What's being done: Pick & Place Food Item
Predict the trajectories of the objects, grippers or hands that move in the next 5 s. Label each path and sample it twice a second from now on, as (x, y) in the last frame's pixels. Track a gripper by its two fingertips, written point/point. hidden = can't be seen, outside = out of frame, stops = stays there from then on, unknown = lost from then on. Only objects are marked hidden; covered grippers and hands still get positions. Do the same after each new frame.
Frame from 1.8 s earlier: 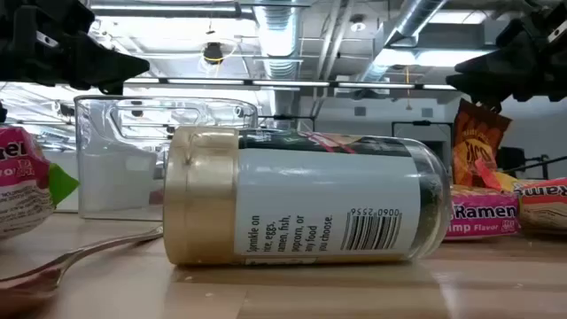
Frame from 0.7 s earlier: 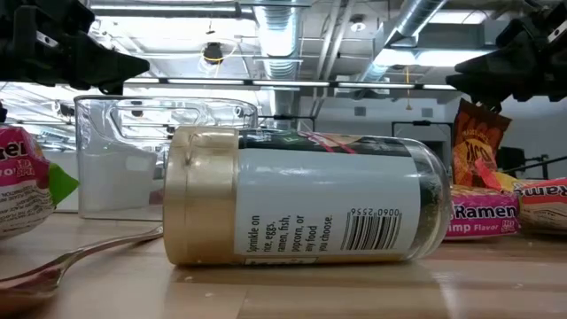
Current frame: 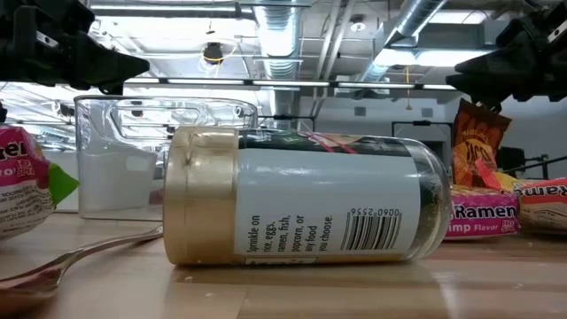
robot's left gripper: (148, 69)/(148, 69) (148, 69)/(148, 69) (148, 69)/(148, 69) (148, 69)/(148, 69) (148, 69)/(148, 69) (148, 69)/(148, 69) (148, 69)/(148, 69) (148, 69)/(148, 69) (148, 69)/(148, 69) (148, 69)/(148, 69) (147, 57)/(147, 57)
robot's right gripper: (452, 73)/(444, 83) (452, 73)/(444, 83) (452, 73)/(444, 83) (452, 73)/(444, 83) (452, 73)/(444, 83) (452, 73)/(444, 83) (452, 73)/(444, 83) (452, 73)/(444, 83) (452, 73)/(444, 83) (452, 73)/(444, 83) (444, 56)/(439, 65)

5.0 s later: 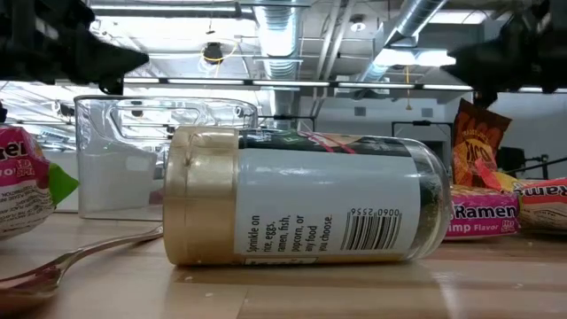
robot's left gripper: (147, 57)/(147, 57) outside outside outside outside outside outside stops
robot's right gripper: (444, 56)/(439, 65) outside outside outside (426, 19)/(438, 22) (428, 54)/(441, 54) (432, 126)/(443, 129) (431, 163)/(442, 166) (437, 177)/(447, 180) (436, 178)/(444, 179) (445, 189)/(454, 189)

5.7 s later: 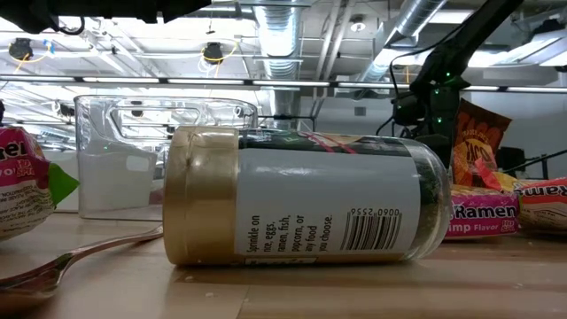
red ramen packet: hidden hidden hidden hidden (373, 105) (325, 97) (304, 127) (296, 139) hidden hidden hidden
robot's left gripper: outside/(210, 2) outside/(210, 2) outside/(210, 2) outside/(210, 3) (203, 7)/(211, 11) (196, 17)/(208, 20) (198, 27)/(209, 29) (196, 21)/(208, 22) stops
robot's right gripper: (445, 189)/(449, 189) (451, 189)/(451, 189) (447, 173)/(447, 173) (428, 142)/(428, 142) (370, 76)/(370, 76) (330, 89)/(330, 89) (307, 118)/(307, 118) (298, 125)/(298, 125) (285, 149)/(285, 149) (287, 152)/(287, 152) (288, 153)/(288, 153)

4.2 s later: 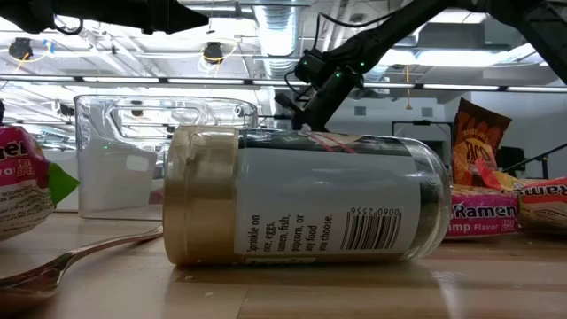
robot's left gripper: (196, 20)/(208, 22) (196, 20)/(208, 22) (196, 21)/(208, 23) (197, 19)/(208, 21) (197, 19)/(208, 21) (197, 19)/(208, 21) (197, 19)/(208, 21) (199, 29)/(208, 33) (199, 46)/(207, 51) stops
robot's right gripper: (286, 151)/(286, 151) (288, 152)/(288, 152) (288, 153)/(288, 153) (277, 165)/(278, 166) (271, 155)/(279, 162) (284, 135)/(299, 147) (306, 146)/(311, 148) (301, 126)/(301, 126) (351, 56)/(351, 56) (402, 41)/(405, 49) (439, 1)/(432, 20)

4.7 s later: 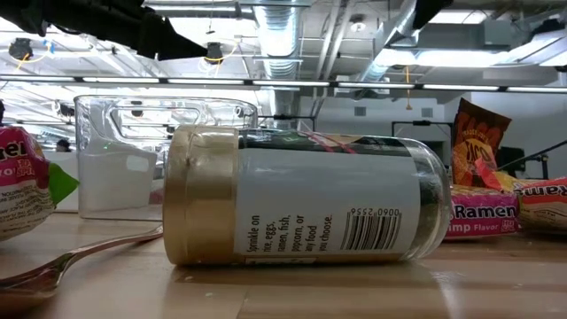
brown taco seasoning packet: (477, 149) (477, 149) (477, 149) (477, 149) (477, 149) (473, 150) (443, 150) (374, 129) (305, 109) (249, 96) (244, 114)
robot's right gripper: (417, 15)/(415, 30) (451, 30)/(443, 38) (451, 45)/(444, 48) (463, 58)/(453, 61) (482, 106)/(468, 110) (476, 130)/(462, 132) (452, 129)/(452, 129) (365, 19)/(365, 19) (294, 51)/(294, 51) (261, 82)/(261, 82) (252, 103)/(252, 103)

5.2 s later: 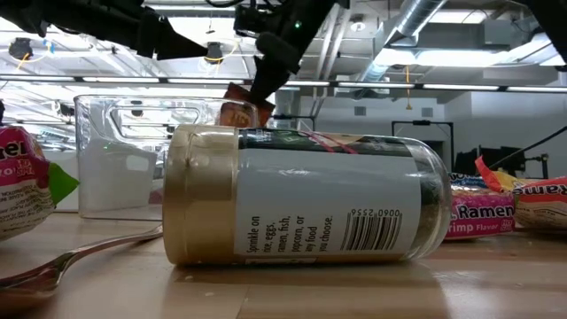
brown taco seasoning packet: (242, 121) (240, 131) (238, 140) hidden hidden hidden hidden hidden hidden hidden hidden
robot's left gripper: (200, 50)/(207, 54) (200, 50)/(207, 54) (200, 50)/(207, 54) (200, 50)/(207, 54) (200, 50)/(207, 54) (200, 53)/(206, 58) (201, 52)/(206, 56) (217, 15)/(214, 0) (323, 35)/(327, 28) (336, 136)/(346, 132) (326, 148)/(337, 143)
robot's right gripper: (249, 106)/(249, 106) (246, 124)/(246, 124) (246, 126)/(246, 126) (247, 128)/(248, 127) (266, 113)/(267, 112) (316, 76)/(311, 91) (368, 91)/(352, 98) (430, 98)/(424, 98) (463, 60)/(450, 69) (482, 55)/(463, 66) (482, 55)/(463, 66)

